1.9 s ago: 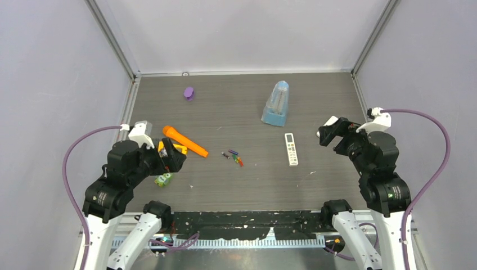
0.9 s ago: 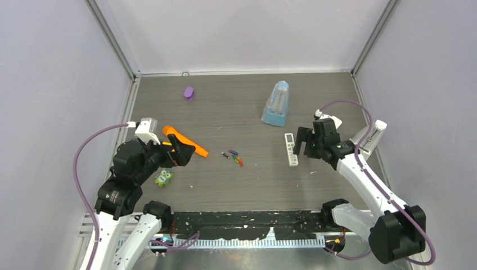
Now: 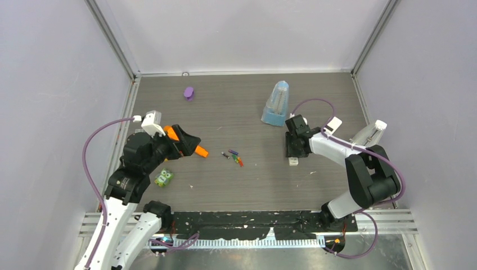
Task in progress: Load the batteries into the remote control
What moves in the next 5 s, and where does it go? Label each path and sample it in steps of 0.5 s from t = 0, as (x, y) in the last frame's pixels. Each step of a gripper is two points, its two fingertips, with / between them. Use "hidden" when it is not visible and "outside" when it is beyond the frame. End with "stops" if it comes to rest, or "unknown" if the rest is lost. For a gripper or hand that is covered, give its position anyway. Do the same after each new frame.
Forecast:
long white remote control: (291, 149) (264, 137) (231, 130) (223, 132) (222, 136) (211, 138) (208, 139) (211, 139) (210, 139) (212, 138) (210, 133)
white battery cover: hidden hidden (236, 146) (229, 148) (230, 151) hidden hidden hidden hidden (223, 152) (222, 145)
robot's left gripper: (181, 141)/(200, 138) (190, 137)/(207, 137) (215, 122)/(221, 122) (223, 122)/(223, 122) (220, 127)/(222, 124) (208, 132)/(212, 129) (204, 136)/(212, 130) (208, 132)/(215, 134) (216, 128)/(216, 132) (216, 129)/(216, 129) (212, 124)/(212, 123)
robot's right gripper: (289, 156)/(297, 156) (267, 149)/(274, 150) (233, 140)/(233, 141) (226, 142)/(226, 144) (221, 145)/(231, 145) (205, 154)/(218, 146) (208, 156)/(213, 153) (214, 154)/(216, 152) (212, 160)/(212, 159) (210, 153)/(213, 150) (214, 139)/(216, 141)

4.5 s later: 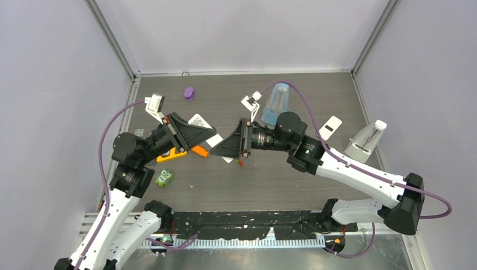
long white remote control: (212, 138) (209, 133) (208, 132) (207, 132) (208, 134) (212, 138) (210, 135) (208, 131) (208, 134) (211, 142) (214, 150)
white battery cover: (223, 152) (222, 144) (221, 143) (220, 141) (221, 142) (224, 147) (229, 143) (235, 136) (244, 139) (249, 154) (254, 168)
robot's left gripper: (215, 128)/(215, 129) (211, 124)/(211, 123) (208, 123)/(207, 122) (207, 123)/(207, 121) (206, 125)/(205, 123) (211, 129)/(210, 127) (209, 129)/(208, 126) (204, 123)/(204, 120) (207, 129)/(209, 128) (214, 141)/(217, 142) (216, 144)/(218, 146)
robot's right gripper: (211, 151)/(213, 149) (214, 138)/(216, 140) (213, 133)/(215, 136) (213, 134)/(215, 137) (212, 137)/(213, 139) (219, 139)/(220, 142) (224, 140)/(225, 143) (229, 140)/(230, 141) (249, 138)/(250, 138) (268, 157)/(273, 157) (257, 151)/(269, 151)

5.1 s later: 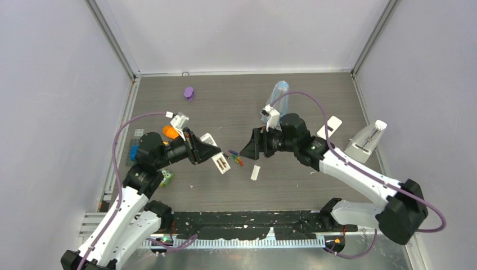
long white remote control: (215, 153) (215, 156) (214, 156) (211, 155) (205, 149) (194, 151) (188, 148) (184, 145) (187, 145) (194, 144) (202, 142)
robot's left gripper: (218, 146)/(220, 148) (221, 151)/(222, 153) (221, 149)/(221, 152) (219, 146)/(219, 148) (209, 137)/(211, 139) (196, 140)/(200, 141) (183, 135)/(187, 135) (184, 135)/(188, 134) (186, 135)/(190, 135) (197, 134)/(199, 134) (214, 127)/(215, 127)
robot's right gripper: (240, 154)/(252, 149) (220, 175)/(224, 160) (217, 172)/(219, 166) (212, 171)/(212, 167) (215, 165)/(223, 155) (222, 152)/(228, 149) (221, 155)/(227, 150) (222, 156)/(226, 153) (222, 155)/(223, 154) (231, 138)/(232, 137) (227, 140)/(228, 139)

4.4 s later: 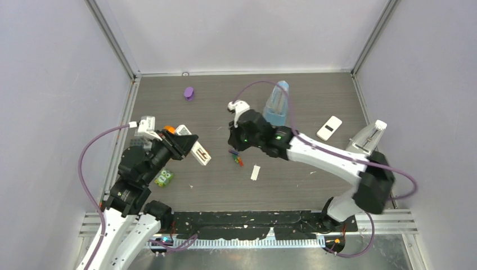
long white remote control: (193, 145) (201, 143) (208, 140) (212, 139) stops
robot's left gripper: (194, 135)/(197, 134) (213, 127)/(214, 127) (216, 128)/(216, 128) stops
robot's right gripper: (230, 142)/(231, 141) (228, 139)/(230, 138) (215, 143)/(217, 142) (216, 146)/(217, 144) (216, 145)/(218, 143) (218, 145)/(220, 143) (216, 147)/(220, 142) (215, 144)/(223, 136) (218, 144)/(237, 138) (211, 146)/(225, 149) (206, 145)/(215, 152)

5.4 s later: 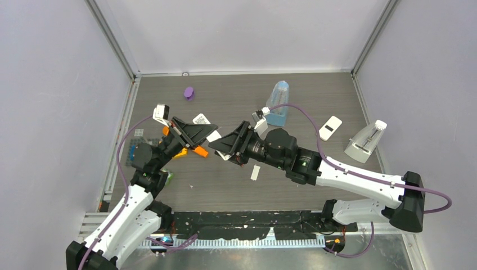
long white remote control: (213, 136) (213, 137) (213, 137) (213, 137) (213, 137) (213, 137) (213, 135) (212, 138) (205, 144) (203, 150) (203, 151)
black battery: (223, 151) (223, 151) (223, 151) (223, 151) (223, 151) (223, 149) (223, 148) (221, 150) (214, 156) (210, 161) (210, 161)
robot's left gripper: (216, 125)/(215, 124) (216, 126)/(215, 125) (215, 125)/(214, 124) (216, 125)/(214, 124) (215, 126)/(214, 125) (216, 126)/(215, 125) (216, 125)/(215, 123) (216, 127)/(216, 126) (204, 136)/(205, 135) (203, 142)/(205, 140) (203, 142)/(205, 141)
robot's right gripper: (210, 144)/(215, 151) (210, 142)/(215, 150) (211, 145)/(214, 149) (211, 142)/(217, 151) (220, 147)/(223, 150) (220, 147)/(223, 149) (219, 145)/(223, 146) (220, 143)/(232, 148) (245, 142)/(255, 142) (242, 161)/(250, 157) (241, 165)/(248, 161)

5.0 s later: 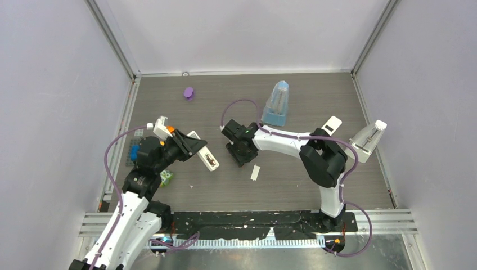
orange battery: hidden hidden (239, 160) (235, 156) (235, 177) (236, 198) (231, 200) (221, 170) (216, 156) (218, 157) hidden
green battery: hidden hidden (223, 157) (216, 151) hidden hidden hidden hidden hidden hidden hidden
robot's left gripper: (203, 142)/(205, 141) (202, 142)/(204, 141) (201, 142)/(203, 141) (205, 141)/(207, 140) (211, 137)/(212, 137) (212, 139)/(213, 140) (214, 139)/(215, 139) (212, 141)/(212, 139) stops
robot's right gripper: (241, 165)/(248, 161) (241, 166)/(245, 163) (243, 164)/(244, 163) (235, 162)/(236, 161) (229, 189)/(229, 187) (236, 206)/(234, 204) (231, 198)/(230, 197) (220, 166)/(221, 165) (222, 162)/(223, 160) (225, 164)/(227, 163) (222, 166)/(226, 162)

